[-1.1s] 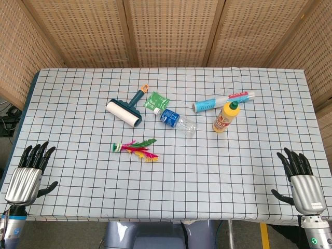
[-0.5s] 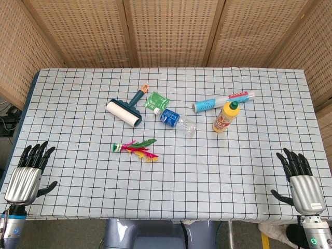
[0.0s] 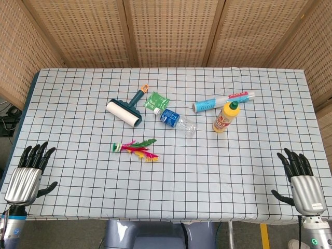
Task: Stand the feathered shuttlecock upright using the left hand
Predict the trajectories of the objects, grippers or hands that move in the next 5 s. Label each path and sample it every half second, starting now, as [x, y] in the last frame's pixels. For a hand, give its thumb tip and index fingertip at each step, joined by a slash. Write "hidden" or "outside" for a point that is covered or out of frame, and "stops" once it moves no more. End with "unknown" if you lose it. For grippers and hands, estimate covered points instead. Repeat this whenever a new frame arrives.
colorful feathered shuttlecock: [135, 149] [135, 149] [135, 149] [135, 149] [135, 149] [135, 149] [135, 149] [135, 149] [132, 147] [123, 141] [122, 139]
left robot hand: [57, 183]/[55, 148] [64, 177]/[66, 145] [99, 161]/[106, 137] [129, 158]/[135, 141] [142, 156]/[148, 142] [151, 154]/[157, 146] [154, 153]/[158, 147] [154, 152]/[158, 147] [151, 149]/[154, 145] [132, 139]/[136, 132] [112, 134]/[114, 125]
right robot hand: [272, 190]/[278, 153] [274, 190]/[280, 152] [279, 187]/[288, 150] [282, 186]/[292, 149] [284, 185]/[296, 148] [285, 184]/[298, 147] [286, 183]/[299, 147] [285, 184]/[298, 147] [284, 184]/[297, 147] [283, 184]/[296, 147] [281, 185]/[294, 147]

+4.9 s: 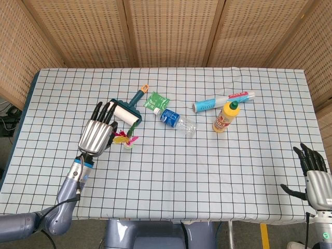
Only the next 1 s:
colorful feathered shuttlecock: [126, 139] [107, 143] [112, 144]
left robot hand: [114, 133]/[117, 124] [103, 136]/[105, 127] [103, 139]/[104, 132]

